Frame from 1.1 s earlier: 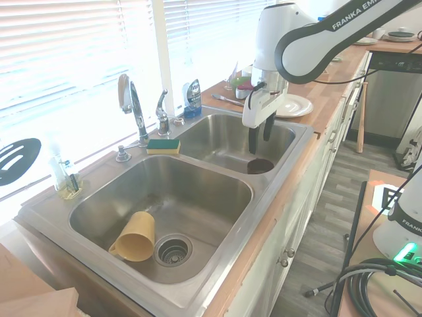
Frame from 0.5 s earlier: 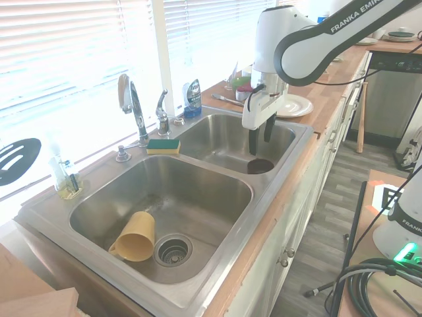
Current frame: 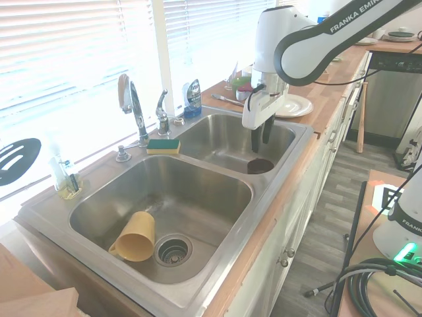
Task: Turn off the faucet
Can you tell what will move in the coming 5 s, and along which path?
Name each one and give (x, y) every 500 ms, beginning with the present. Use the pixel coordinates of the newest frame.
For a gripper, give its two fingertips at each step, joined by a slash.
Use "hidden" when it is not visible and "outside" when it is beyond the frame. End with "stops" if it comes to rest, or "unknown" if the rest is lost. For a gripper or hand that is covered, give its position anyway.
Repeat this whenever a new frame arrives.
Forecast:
chrome faucet handle: (161, 106) (161, 106) (161, 106) (161, 106) (161, 106) (165, 108) (167, 110) stops
robot gripper: (255, 153)/(265, 143) (246, 143)/(252, 139) (205, 115)/(208, 113) (177, 94)/(179, 92) (164, 90)/(166, 89) (166, 99)/(168, 98) (174, 105)/(176, 104) (183, 110)/(186, 108) (193, 114)/(195, 113) (218, 123)/(222, 121) (243, 132)/(248, 129)

